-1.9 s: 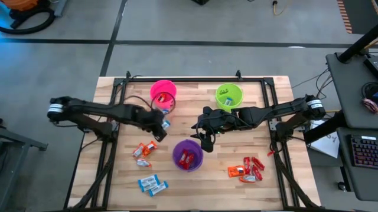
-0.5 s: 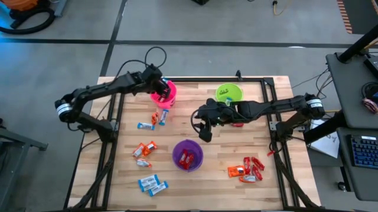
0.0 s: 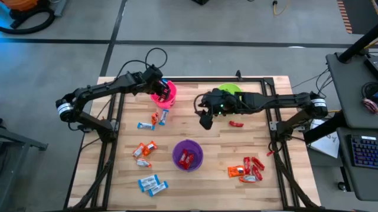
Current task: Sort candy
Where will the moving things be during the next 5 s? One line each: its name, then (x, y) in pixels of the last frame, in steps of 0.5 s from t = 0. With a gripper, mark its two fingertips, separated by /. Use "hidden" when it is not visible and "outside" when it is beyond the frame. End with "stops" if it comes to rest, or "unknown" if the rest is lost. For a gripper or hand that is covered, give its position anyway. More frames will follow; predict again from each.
blue and white candy bar: (164, 85) (167, 85) (171, 84) (180, 80) (190, 86) (190, 87) hidden (233, 89) (233, 91) (231, 88) (230, 87)
robot's left gripper: (160, 88)/(163, 89) (162, 87)/(164, 88) (171, 85)/(171, 87) (180, 81)/(182, 83) (189, 86)/(191, 88) (187, 87)/(190, 91) (170, 90)/(174, 96) (154, 78)/(156, 80) (154, 68)/(155, 69) (158, 76)/(158, 77) (158, 76)/(159, 77)
robot's right gripper: (195, 112)/(198, 106) (198, 110)/(201, 104) (203, 96)/(206, 90) (194, 84)/(197, 79) (189, 84)/(191, 79) (191, 81)/(191, 81) (217, 83)/(217, 83) (227, 80)/(228, 79) (229, 80)/(229, 80) (229, 83)/(229, 83) (226, 81)/(227, 80)

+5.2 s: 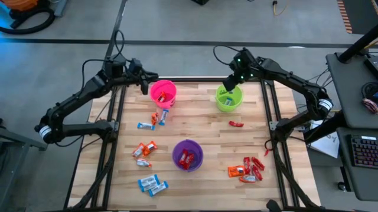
blue and white candy bar: (231, 90) (227, 97) (226, 100) (226, 100) (226, 100) (226, 100) (226, 100) (226, 100) hidden hidden hidden
robot's left gripper: (157, 75)/(158, 76) (157, 85)/(158, 86) (156, 117)/(157, 117) (157, 104)/(158, 105) (154, 87)/(155, 88) (149, 88)/(150, 89) (141, 101)/(142, 102) (142, 120)/(143, 120) (143, 137)/(144, 138) (145, 139)/(148, 146) (148, 145)/(151, 151)
robot's right gripper: (227, 81)/(229, 80) (216, 64)/(219, 60) (208, 69)/(209, 67) (232, 88)/(233, 87) (230, 89)/(231, 89) (227, 87)/(228, 87) (219, 71)/(219, 70) (220, 70)/(220, 70) (220, 81)/(220, 80) (220, 88)/(220, 87) (220, 97)/(220, 96)

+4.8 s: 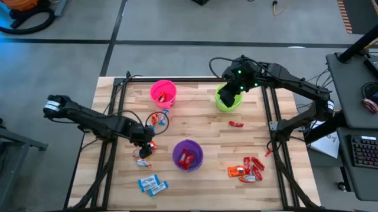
orange wrapped candy: (149, 148) (149, 148) (149, 148) (150, 141) (156, 105) (159, 99) (162, 93) (165, 90) (166, 93) stops
robot's left gripper: (148, 143)/(150, 150) (150, 142)/(153, 149) (151, 144)/(153, 148) (154, 147)/(154, 147) (159, 106)/(159, 106) (164, 80)/(164, 81) (167, 87)/(168, 87) (163, 87)/(166, 90) (160, 91)/(163, 94) (161, 102)/(164, 105) (163, 108)/(165, 112)
robot's right gripper: (218, 93)/(219, 92) (220, 98)/(221, 97) (220, 102)/(221, 100) (220, 102)/(221, 101) (216, 87)/(216, 86) (218, 69)/(219, 69) (219, 67)/(220, 66) (221, 73)/(222, 73) (234, 107)/(235, 107) (238, 126)/(240, 122) (238, 130)/(241, 126)

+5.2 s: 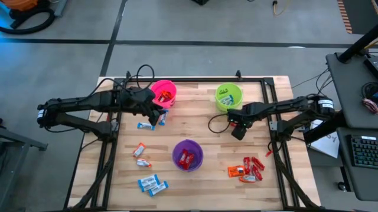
red candy bar: (236, 124) (236, 125) (223, 128) (200, 133) (195, 146) (190, 155) (190, 154) (190, 155) (190, 158) stops
orange and silver candy: (139, 150) (139, 150) (139, 150) (139, 150) (139, 150) (139, 150) (139, 150) (141, 152) (144, 154) (159, 129) (165, 100)
robot's left gripper: (163, 108)/(165, 112) (161, 109)/(164, 112) (148, 123)/(152, 126) (140, 135)/(143, 138) (138, 140)/(141, 144) (133, 142)/(137, 145) (135, 146)/(140, 151) (137, 149)/(141, 152) (146, 152)/(146, 152) (159, 135)/(159, 135) (167, 93)/(167, 93)
robot's right gripper: (239, 129)/(242, 124) (238, 129)/(238, 128) (226, 132)/(226, 131) (202, 137)/(202, 137) (195, 148)/(195, 146) (191, 152)/(193, 146) (191, 149)/(193, 144) (192, 149)/(193, 143) (194, 146)/(196, 140) (197, 122)/(198, 116) (203, 95)/(205, 89)

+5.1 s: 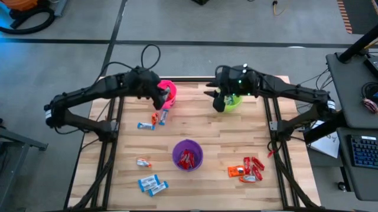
orange and silver candy: (166, 94) (161, 82) (162, 90) (162, 90) (165, 95) stops
robot's left gripper: (166, 92)/(166, 92) (161, 81)/(162, 82) (161, 90)/(161, 90) (162, 89)/(163, 89) (160, 89)/(162, 91) (148, 109)/(149, 112) (142, 124)/(142, 127) (141, 122)/(142, 128) (149, 123)/(151, 128) (153, 130)/(157, 134) (154, 128)/(157, 132)
robot's right gripper: (204, 92)/(206, 86) (208, 77)/(210, 73) (210, 70)/(213, 67) (213, 73)/(216, 70) (214, 75)/(218, 71) (212, 80)/(215, 76) (211, 81)/(214, 77) (211, 81)/(214, 77) (209, 78)/(212, 73) (204, 74)/(206, 69) (201, 78)/(203, 75)

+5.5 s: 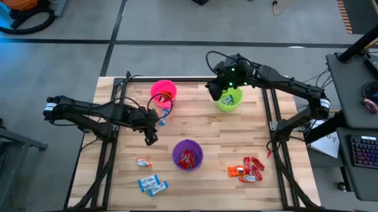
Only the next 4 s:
blue and white candy bar: hidden hidden (146, 126) hidden hidden hidden hidden (151, 138) (151, 137)
robot's left gripper: (155, 127)/(157, 131) (150, 126)/(151, 129) (148, 128)/(148, 128) (147, 126)/(147, 126) (148, 119)/(148, 119) (143, 120)/(143, 120) (150, 132)/(150, 132) (154, 140)/(154, 140) (153, 136)/(153, 139)

